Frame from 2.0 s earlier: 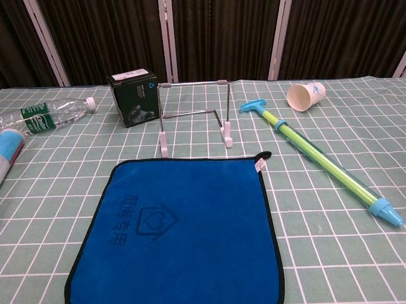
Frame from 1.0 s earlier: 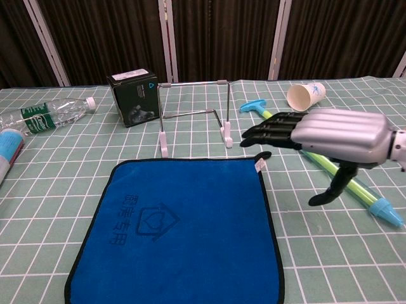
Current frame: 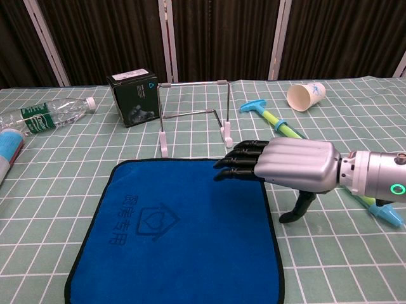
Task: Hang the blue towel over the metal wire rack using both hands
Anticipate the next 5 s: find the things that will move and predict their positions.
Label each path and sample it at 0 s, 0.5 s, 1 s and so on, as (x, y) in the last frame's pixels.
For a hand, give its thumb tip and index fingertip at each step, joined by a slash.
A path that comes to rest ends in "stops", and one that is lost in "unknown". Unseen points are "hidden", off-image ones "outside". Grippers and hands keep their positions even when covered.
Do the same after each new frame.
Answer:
left robot hand: outside outside outside outside (48, 201)/(82, 164) (83, 216)/(116, 183) (94, 222)/(125, 191) (100, 223)/(129, 195) (105, 221)/(131, 198) (94, 222)/(120, 200) (106, 222)/(132, 201)
right robot hand: (280, 220)/(214, 179) (270, 221)/(207, 184) (257, 217)/(210, 189) (248, 211)/(239, 208) (247, 208)/(238, 205) (248, 204)/(239, 201) (252, 200)/(243, 196) (256, 199)/(246, 196) (259, 197)/(249, 192) stops

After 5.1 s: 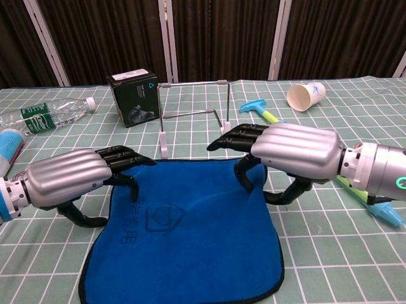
blue towel with black trim: (185, 231) (189, 231) (195, 221) (203, 164) (185, 93) (181, 73) (174, 58) (177, 78) (184, 89) (189, 95) (189, 102)
left robot hand: (108, 222)/(134, 201) (119, 210)/(133, 204) (123, 195)/(132, 193) (128, 131)/(139, 124) (120, 48)/(130, 35) (113, 34)/(122, 23) (103, 24)/(107, 11) (103, 54)/(108, 41) (112, 67)/(117, 56) (118, 78)/(124, 67) (120, 90)/(128, 65)
right robot hand: (260, 196)/(251, 191) (264, 193)/(254, 189) (268, 176)/(258, 171) (266, 107)/(253, 97) (253, 39)/(240, 29) (247, 23)/(235, 16) (241, 14)/(230, 5) (247, 41)/(238, 30) (250, 52)/(242, 41) (254, 58)/(246, 49) (255, 68)/(245, 51)

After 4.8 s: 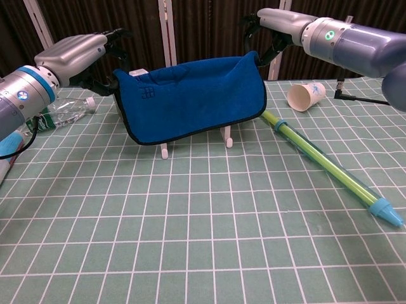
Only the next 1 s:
blue towel with black trim: (190, 98) (187, 108) (186, 111)
left robot hand: (120, 83)/(126, 72) (120, 102)/(131, 56) (105, 103)/(118, 44)
right robot hand: (255, 61)/(247, 53) (254, 77)/(241, 50) (258, 78)/(241, 40)

